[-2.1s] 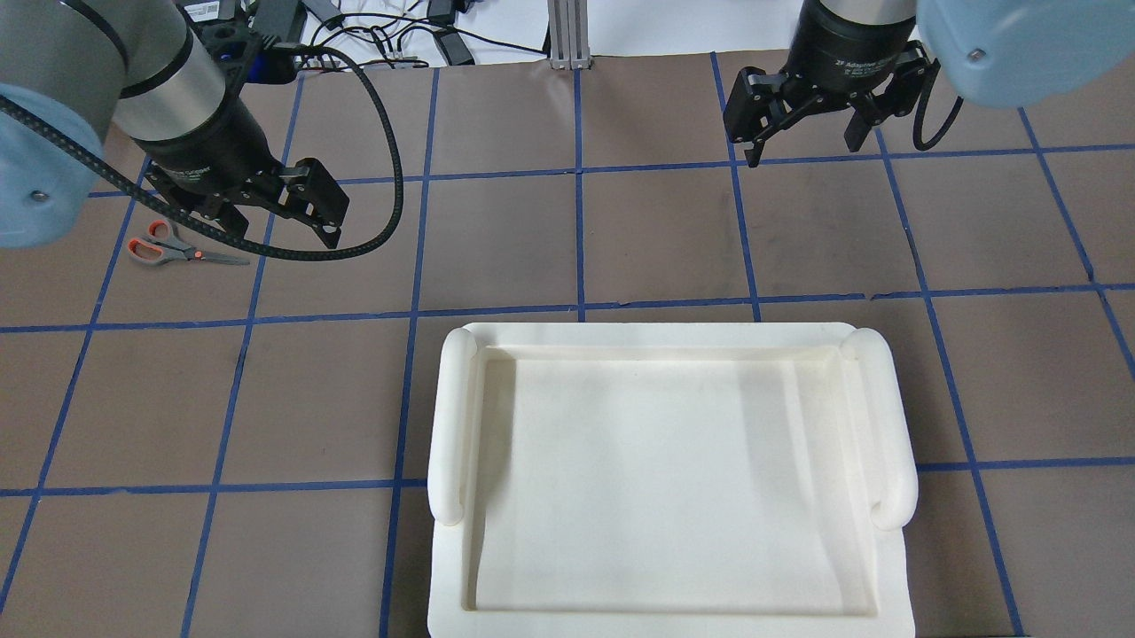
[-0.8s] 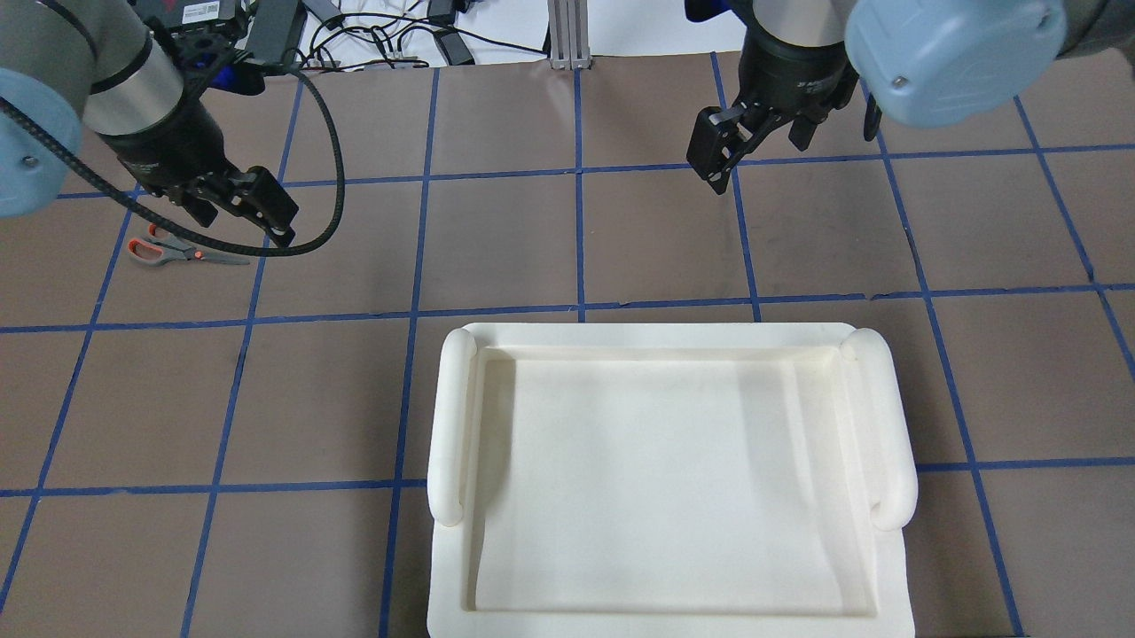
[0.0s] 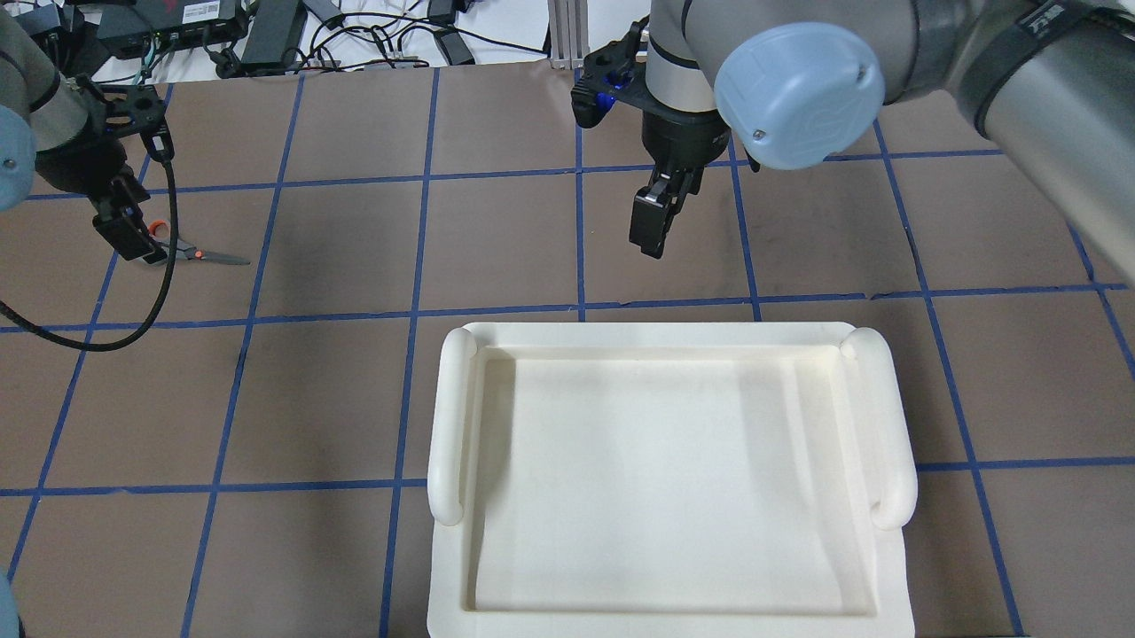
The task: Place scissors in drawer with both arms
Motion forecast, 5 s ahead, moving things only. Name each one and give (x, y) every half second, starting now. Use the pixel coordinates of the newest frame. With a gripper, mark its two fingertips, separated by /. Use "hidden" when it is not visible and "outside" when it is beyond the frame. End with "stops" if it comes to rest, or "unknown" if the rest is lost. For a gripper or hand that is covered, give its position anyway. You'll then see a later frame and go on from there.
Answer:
orange-handled scissors: (177, 250) (177, 250) (177, 250) (177, 250) (177, 250) (177, 250) (177, 250) (176, 250) (174, 247) (173, 231) (192, 211)
robot's left gripper: (146, 205)/(162, 259) (149, 212)/(137, 268) (172, 215)/(148, 267) (191, 219)/(166, 269) (203, 232)/(179, 279) (204, 237)/(181, 282) (195, 243)/(174, 285) (191, 252)/(177, 279) (185, 246)/(177, 262) (187, 229)/(179, 246) (208, 207)/(199, 225)
robot's right gripper: (654, 252)/(688, 194) (640, 275)/(666, 217) (639, 282)/(656, 223) (648, 300)/(657, 241) (643, 312)/(647, 254) (647, 316)/(640, 257) (649, 326)/(641, 270) (651, 336)/(644, 282) (650, 340)/(643, 286) (645, 349)/(637, 295) (646, 355)/(638, 302)

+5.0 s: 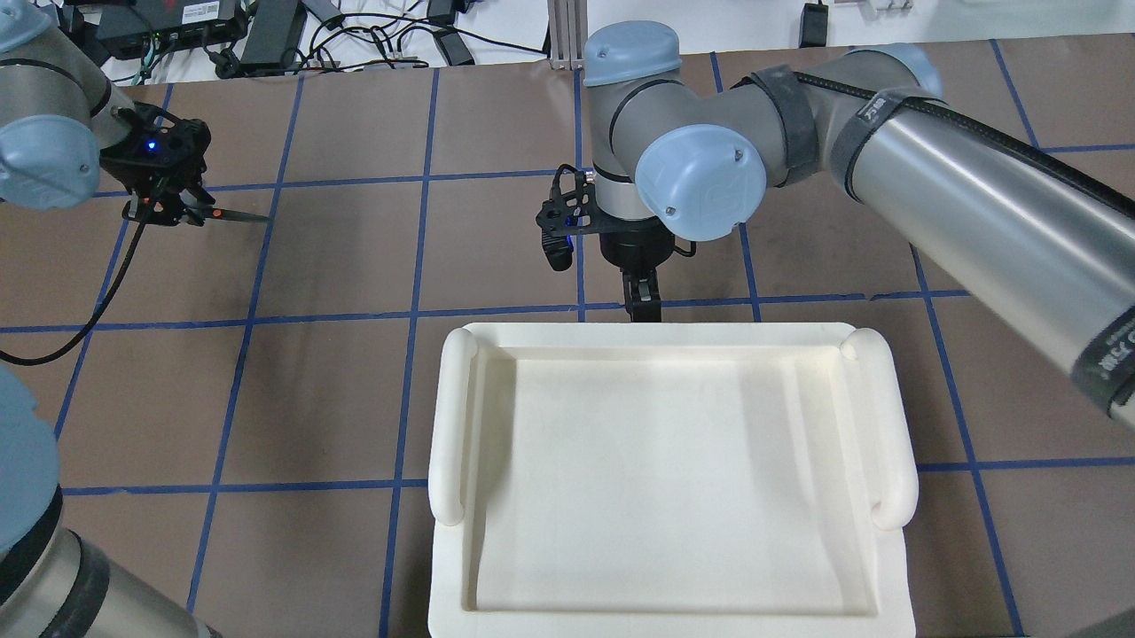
wooden drawer with white handle: hidden hidden hidden hidden hidden hidden hidden (638, 406) (635, 392) (632, 379) (634, 360)
robot's right gripper: (646, 355)/(638, 302) (646, 358)/(638, 305) (645, 364)/(636, 311) (642, 369)/(634, 315) (641, 366)/(632, 312) (640, 363)/(631, 310) (635, 343)/(627, 291) (630, 328)/(622, 276) (628, 319)/(620, 266) (625, 299)/(618, 246) (627, 278)/(620, 226)

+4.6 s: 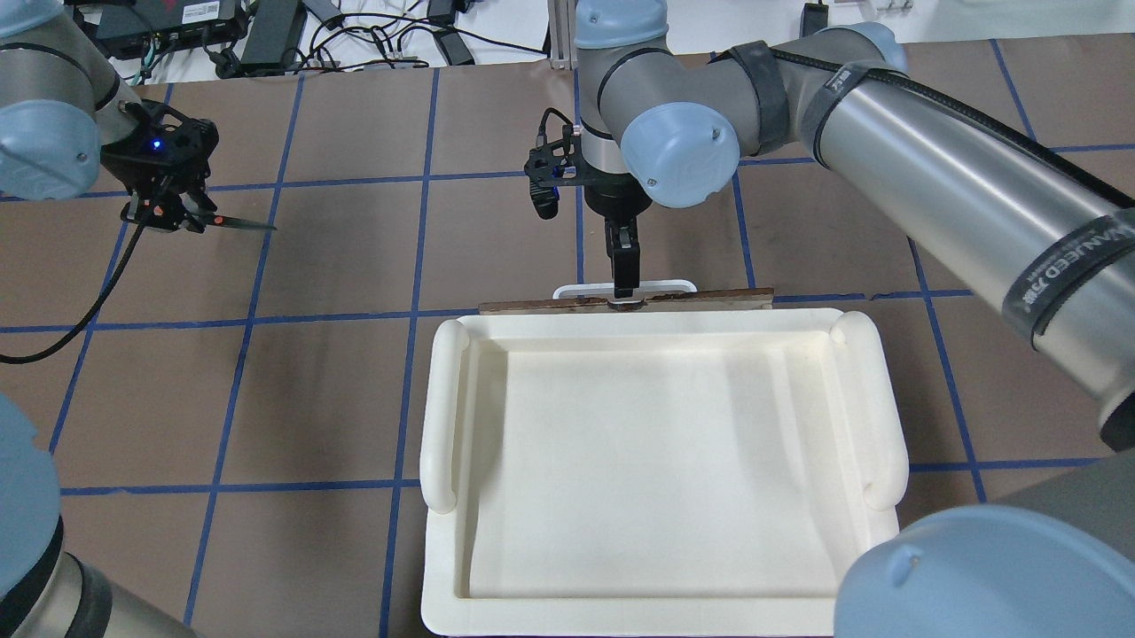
orange-handled scissors: (200, 216) (200, 217) (200, 218) (200, 218) (200, 218) (202, 219) (212, 218) (227, 216) (262, 209) (340, 203) (423, 217)
wooden drawer with white handle: (631, 376) (635, 356) (636, 337) (632, 324) (631, 317) stops
robot's left gripper: (213, 213)/(202, 231) (214, 213)/(203, 231) (215, 214)/(204, 232) (215, 214)/(204, 232) (215, 214)/(204, 232) (216, 215)/(206, 233) (218, 216)/(207, 234) (232, 213)/(222, 231) (272, 205)/(263, 223) (347, 192)/(341, 213) (437, 205)/(433, 227)
robot's right gripper: (624, 295)/(617, 242) (629, 272)/(622, 221) (628, 259)/(621, 207) (624, 243)/(617, 190) (623, 238)/(615, 185) (622, 230)/(615, 177) (623, 226)/(615, 173) (622, 213)/(616, 159) (666, 169)/(669, 109) (702, 147)/(728, 84) (750, 154)/(799, 97)

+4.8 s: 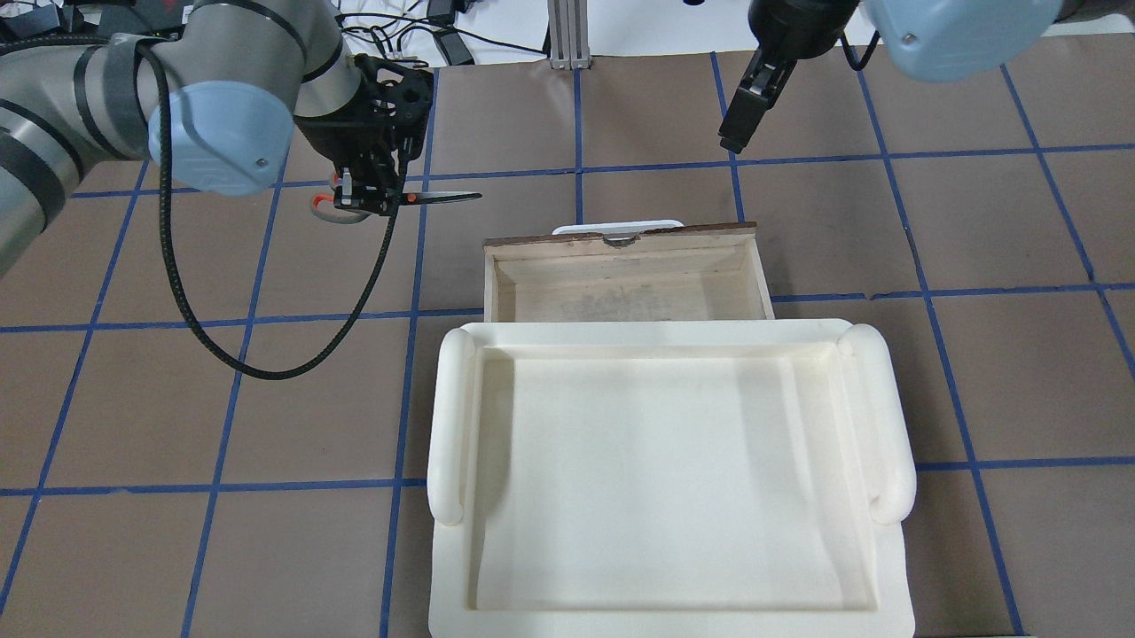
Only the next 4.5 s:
orange-handled scissors: (387, 202) (463, 234) (538, 265) (552, 281) (567, 298) (578, 310) stops
robot's left gripper: (396, 194)/(392, 215) (476, 220)/(472, 243) (547, 259)/(543, 283) (581, 285)/(578, 308) (584, 292)/(580, 315) (584, 282)/(578, 317) (536, 224)/(549, 271) (389, 148)/(445, 181) (294, 180)/(378, 184) (245, 200)/(333, 202)
robot's right gripper: (730, 146)/(768, 84) (756, 159)/(814, 107) (777, 158)/(845, 110) (793, 152)/(867, 111) (802, 153)/(885, 119) (814, 149)/(904, 118) (810, 142)/(903, 116) (814, 149)/(912, 130) (813, 151)/(913, 138) (808, 153)/(910, 145)

